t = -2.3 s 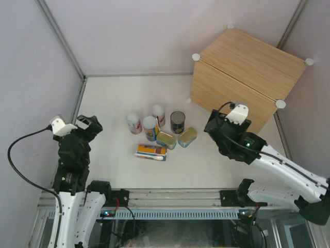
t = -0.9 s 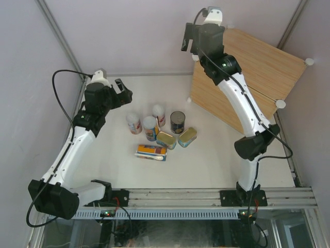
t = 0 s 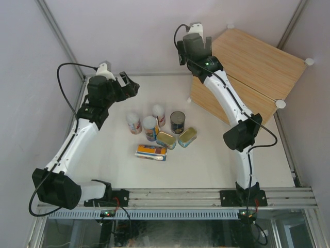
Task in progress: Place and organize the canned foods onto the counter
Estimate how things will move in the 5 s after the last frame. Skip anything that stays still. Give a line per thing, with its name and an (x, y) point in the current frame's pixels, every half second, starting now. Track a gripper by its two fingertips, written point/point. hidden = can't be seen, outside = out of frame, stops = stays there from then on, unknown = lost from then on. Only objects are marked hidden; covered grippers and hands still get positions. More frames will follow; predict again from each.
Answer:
wooden box counter: (246, 82) (242, 82) (236, 83) (228, 84) (214, 84) (201, 85) (190, 86) (187, 86) stops
tall blue and orange can with spoon: (151, 129) (151, 129) (151, 129) (150, 129) (149, 130) (149, 132) (148, 134) stops
white and red can: (159, 116) (159, 116) (159, 116) (158, 116) (156, 119) (153, 122) (150, 125) stops
dark round metal can: (177, 122) (177, 122) (177, 122) (177, 123) (176, 125) (174, 127) (173, 130) stops
robot's left gripper: (123, 90)/(138, 86) (123, 88)/(138, 83) (119, 87)/(135, 83) (114, 90)/(129, 85) (108, 97)/(122, 90) (103, 108)/(117, 98) (103, 119)/(115, 107) (103, 124)/(116, 112) (105, 126)/(117, 114) (107, 126)/(118, 114) (108, 126)/(119, 113)
robot's right gripper: (187, 56)/(205, 54) (195, 57)/(198, 56) (189, 59)/(193, 58) (169, 65)/(174, 64) (154, 71)/(159, 69) (142, 78)/(146, 75) (134, 83)/(138, 81) (131, 85)/(135, 83) (126, 89)/(136, 82) (117, 95)/(133, 84) (134, 91)/(152, 78)

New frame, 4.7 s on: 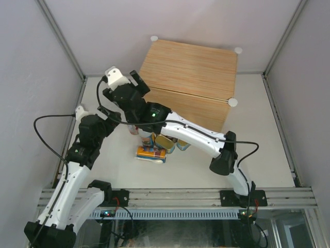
robot's left gripper: (107, 126)/(119, 114) (108, 124)/(119, 112) (108, 123)/(118, 110) (104, 122)/(114, 110) (97, 125)/(107, 111) (94, 125)/(102, 111) (93, 126)/(101, 111) (93, 125)/(101, 110) stops
robot's right gripper: (121, 91)/(138, 79) (149, 102)/(166, 88) (158, 146)/(166, 129) (152, 163)/(156, 146) (148, 169)/(151, 153) (145, 163)/(149, 148) (143, 162)/(146, 147) (145, 163)/(148, 149) (146, 162)/(149, 148) (145, 162)/(148, 150) (144, 165)/(147, 153)

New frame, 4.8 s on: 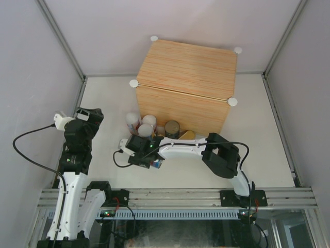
tall orange and blue can with spoon: (147, 157) (148, 161) (147, 161) (146, 160) (143, 155) (138, 142) (138, 124) (139, 113) (142, 100) (145, 83) (147, 66)
robot's left gripper: (91, 125)/(98, 110) (91, 125)/(98, 110) (91, 125)/(98, 110) (91, 125)/(98, 110) (90, 125)/(98, 110) (90, 125)/(98, 110) (91, 124)/(99, 109) (90, 120)/(98, 106) (90, 118)/(99, 103) stops
robot's right gripper: (144, 163)/(147, 151) (144, 168)/(147, 156) (143, 168)/(147, 156) (143, 167)/(146, 154) (141, 162)/(145, 149) (135, 145)/(141, 132) (138, 129)/(146, 116) (138, 118)/(147, 106) (140, 106)/(149, 94) (141, 87)/(152, 75) (144, 70)/(156, 60)

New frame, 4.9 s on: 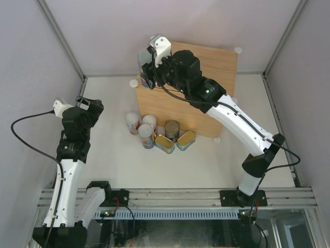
tall orange and blue can with spoon: (147, 68) (151, 56) (152, 60) (155, 59) stops
robot's left gripper: (90, 116)/(99, 101) (90, 111)/(99, 96) (96, 93)/(104, 82) (105, 81)/(113, 73) (118, 81)/(126, 75) (117, 78)/(126, 71) (114, 72)/(124, 66) (110, 65)/(122, 60) (114, 60)/(125, 59) (123, 67)/(130, 66) (123, 75)/(133, 72)
robot's right gripper: (143, 72)/(155, 62) (147, 60)/(159, 51) (148, 63)/(160, 55) (152, 62)/(164, 55) (153, 62)/(165, 55) (153, 62)/(166, 55) (151, 58)/(166, 51) (153, 55)/(168, 47) (160, 54)/(168, 51) (157, 62)/(157, 62) (154, 74)/(154, 74)

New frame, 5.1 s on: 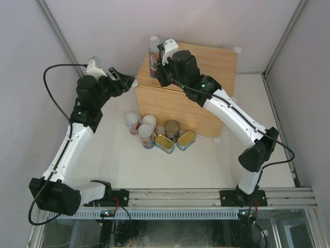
wooden box counter: (186, 87) (186, 87) (186, 87) (186, 87) (186, 87) (186, 87) (185, 87) (183, 89) (181, 90) (179, 91) (179, 92)
tall blue and orange can with spoon: (147, 136) (147, 136) (147, 136) (147, 136) (147, 136) (147, 136) (146, 137) (146, 139) (145, 141) (145, 144) (145, 144)
white and red can: (150, 126) (150, 126) (150, 126) (150, 126) (150, 126) (150, 126) (150, 127) (149, 128) (148, 130) (147, 132) (146, 133)
robot's left gripper: (124, 82)/(134, 77) (127, 82)/(133, 76) (130, 82)/(135, 76) (133, 82)/(136, 79) (134, 83)/(136, 81) (134, 84)/(136, 81) (133, 85)/(135, 83) (131, 88)/(133, 86) (129, 92)/(130, 90) stops

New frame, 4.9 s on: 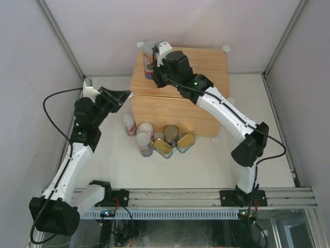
tall orange and blue can with spoon: (151, 60) (150, 59) (150, 58) (150, 58) (150, 58) (149, 57) (147, 54) (145, 49) (147, 47) (149, 44) (148, 43)
robot's right gripper: (153, 76)/(153, 76) (149, 73)/(150, 73) (147, 80)/(150, 79) (156, 73)/(162, 71) (152, 76)/(162, 72) (149, 72)/(157, 69) (146, 67)/(155, 64) (146, 62)/(155, 59) (148, 60)/(157, 57) (149, 57)/(159, 55) (148, 57)/(158, 55)

